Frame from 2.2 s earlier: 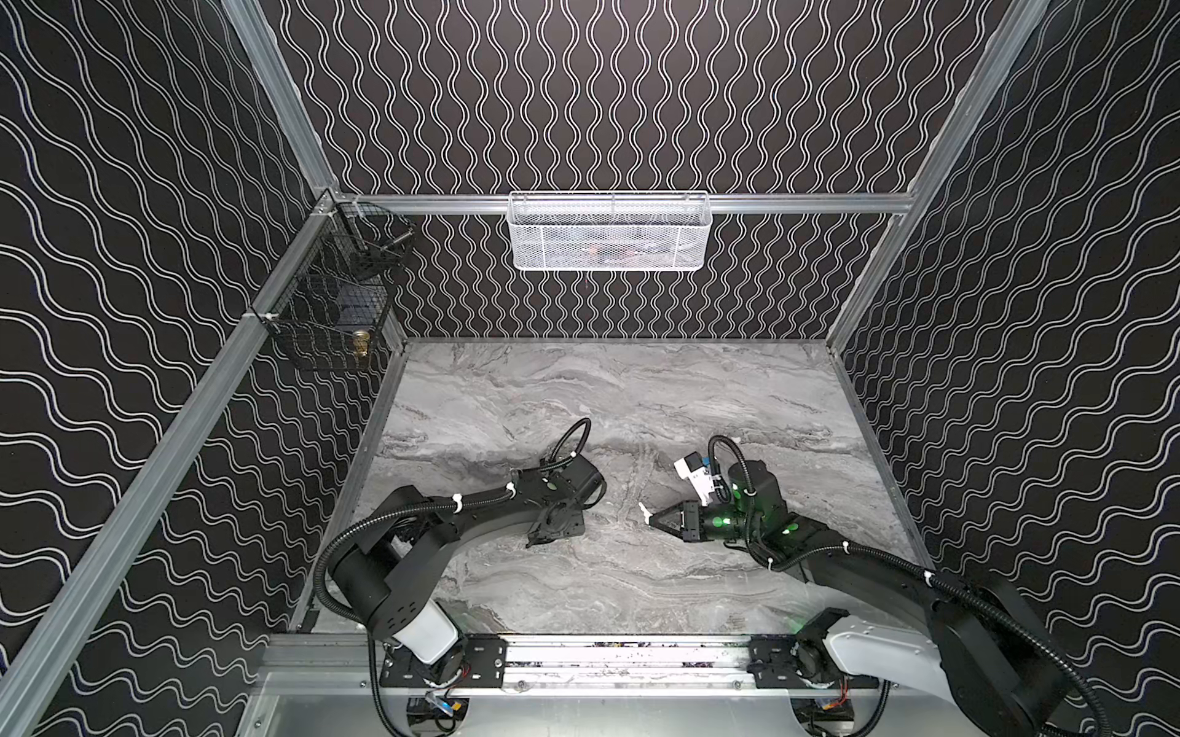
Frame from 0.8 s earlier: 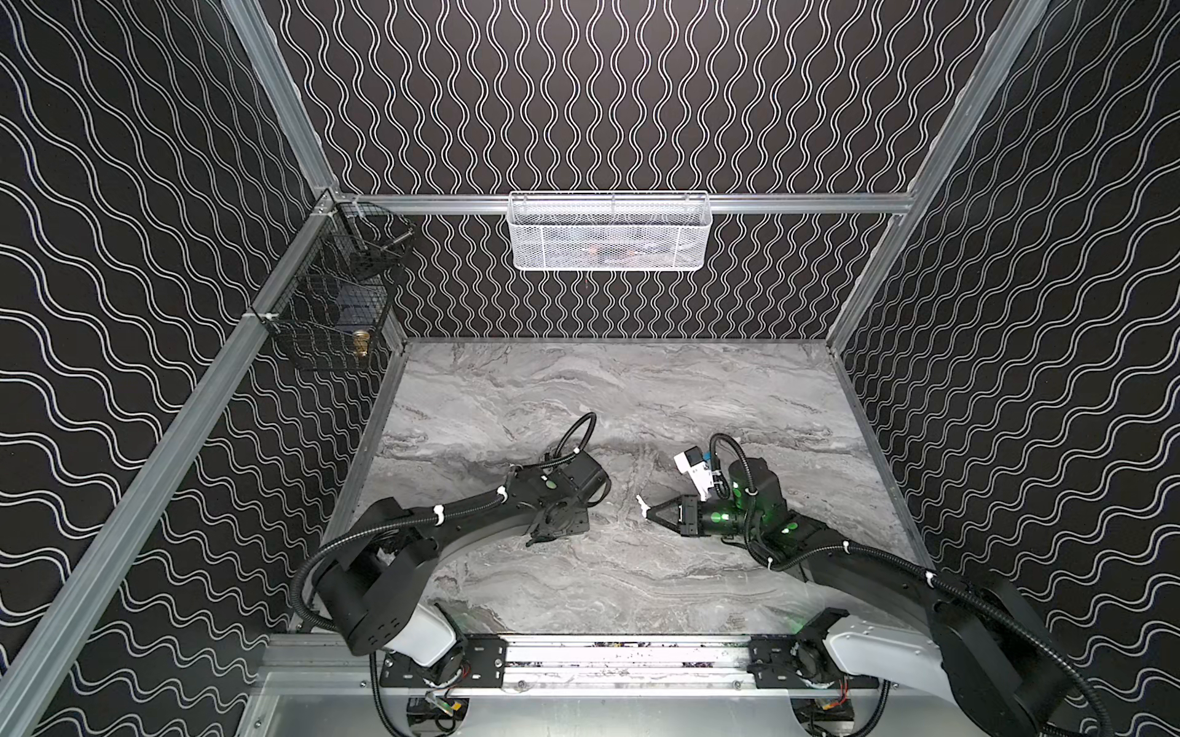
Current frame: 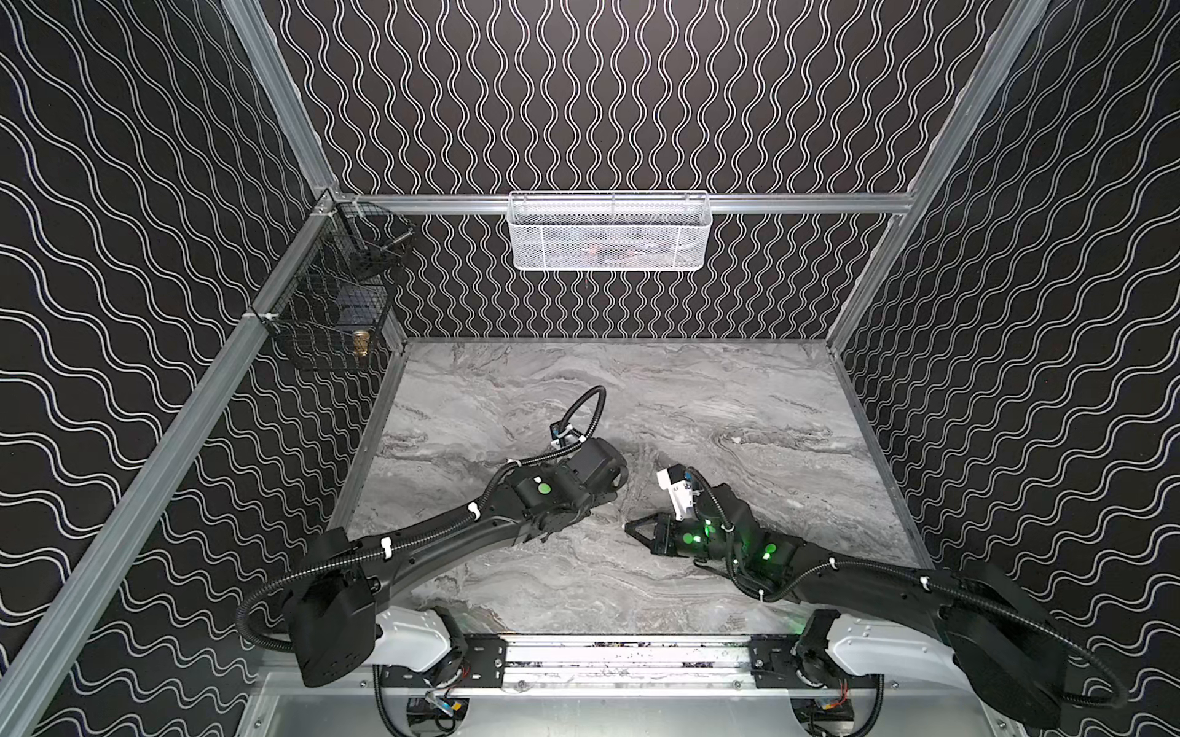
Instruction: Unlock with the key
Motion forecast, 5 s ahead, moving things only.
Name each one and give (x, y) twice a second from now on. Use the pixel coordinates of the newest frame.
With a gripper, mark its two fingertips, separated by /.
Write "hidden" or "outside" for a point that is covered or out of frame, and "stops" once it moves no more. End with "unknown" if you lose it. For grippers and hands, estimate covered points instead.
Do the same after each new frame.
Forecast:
robot's right gripper: (627, 526)/(627, 527) (615, 517)/(615, 517) (609, 512)/(609, 513) (611, 511)/(612, 511) (614, 506)/(614, 506) (613, 505)/(613, 505) (616, 510)/(617, 510) (616, 503)/(616, 503) (614, 511)/(614, 511) (616, 507)/(616, 507) (617, 501)/(618, 501)

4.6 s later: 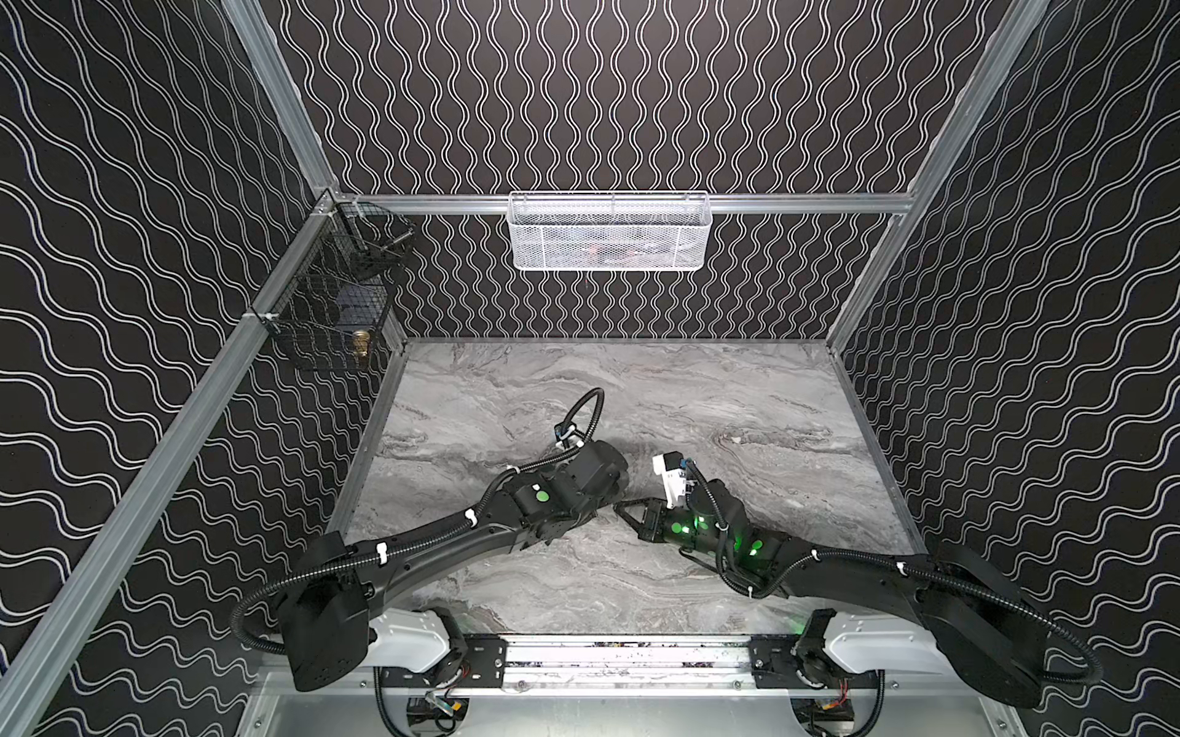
robot's left gripper: (599, 480)/(615, 473) (602, 479)/(618, 472) (607, 480)/(623, 473) (607, 478)/(624, 471) (606, 473)/(622, 466) (605, 471)/(620, 463) (605, 469)/(620, 461) (608, 470)/(623, 461) (613, 462)/(625, 453) (618, 460)/(629, 449) (624, 456)/(634, 445)
robot's right gripper: (616, 506)/(616, 506) (618, 499)/(619, 499) (618, 494)/(618, 494) (618, 489)/(618, 489) (620, 487)/(625, 486) (622, 482)/(625, 482) (618, 480)/(620, 480) (617, 479)/(617, 479) (619, 471)/(619, 471) (623, 467)/(623, 467) (629, 462)/(629, 462)

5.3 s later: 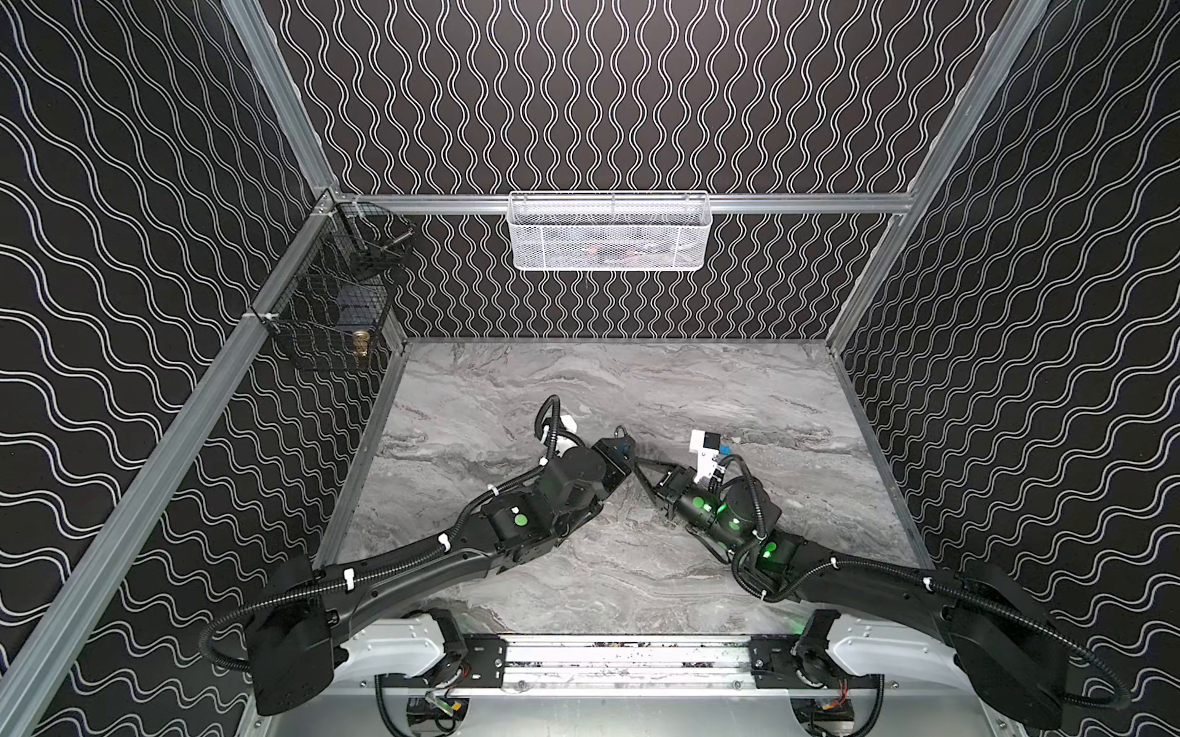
blue padlock: (623, 444) (619, 446) (608, 453) (586, 469) (582, 489) (588, 496) (586, 498) (588, 499) (602, 495) (616, 490) hidden
robot's left gripper: (625, 456)/(635, 444) (623, 453)/(632, 441) (610, 466)/(623, 456) (575, 480)/(591, 475) (573, 494)/(589, 502) (582, 491)/(597, 501) (580, 493)/(595, 503) (582, 496)/(597, 506) (584, 492)/(599, 502) (615, 495)/(630, 504) (630, 495)/(645, 502)
robot's right gripper: (630, 461)/(630, 461) (627, 458)/(627, 458) (618, 476)/(621, 477) (619, 473)/(629, 474) (607, 460)/(628, 460) (591, 468)/(619, 463) (597, 471)/(628, 463) (608, 479)/(640, 470) (630, 483)/(661, 478) (680, 469)/(711, 477) (700, 465)/(728, 480)

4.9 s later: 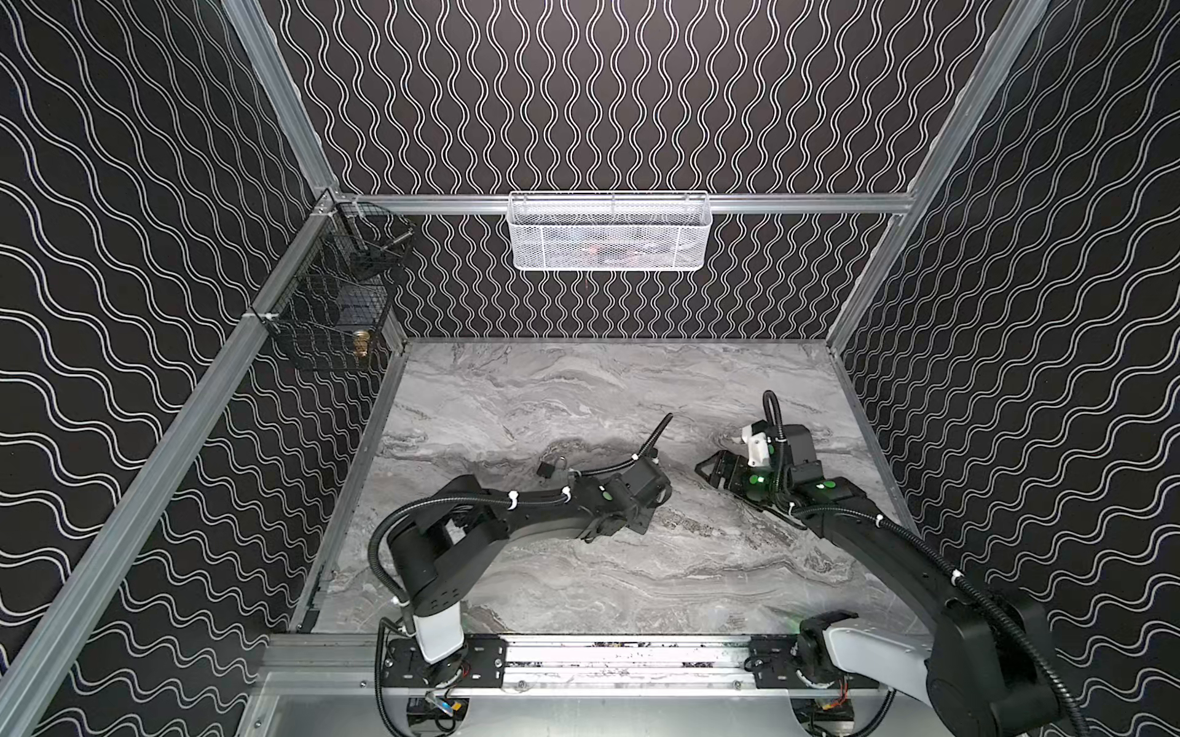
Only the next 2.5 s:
robot's left gripper: (628, 497)/(643, 504) (624, 497)/(642, 505) (621, 498)/(647, 507) (580, 443)/(626, 446) (414, 476)/(459, 461) (450, 457)/(493, 455)
robot's right gripper: (697, 468)/(725, 482) (701, 463)/(727, 477) (699, 463)/(725, 478) (738, 425)/(773, 445) (809, 451)/(854, 476) (778, 437)/(823, 448)

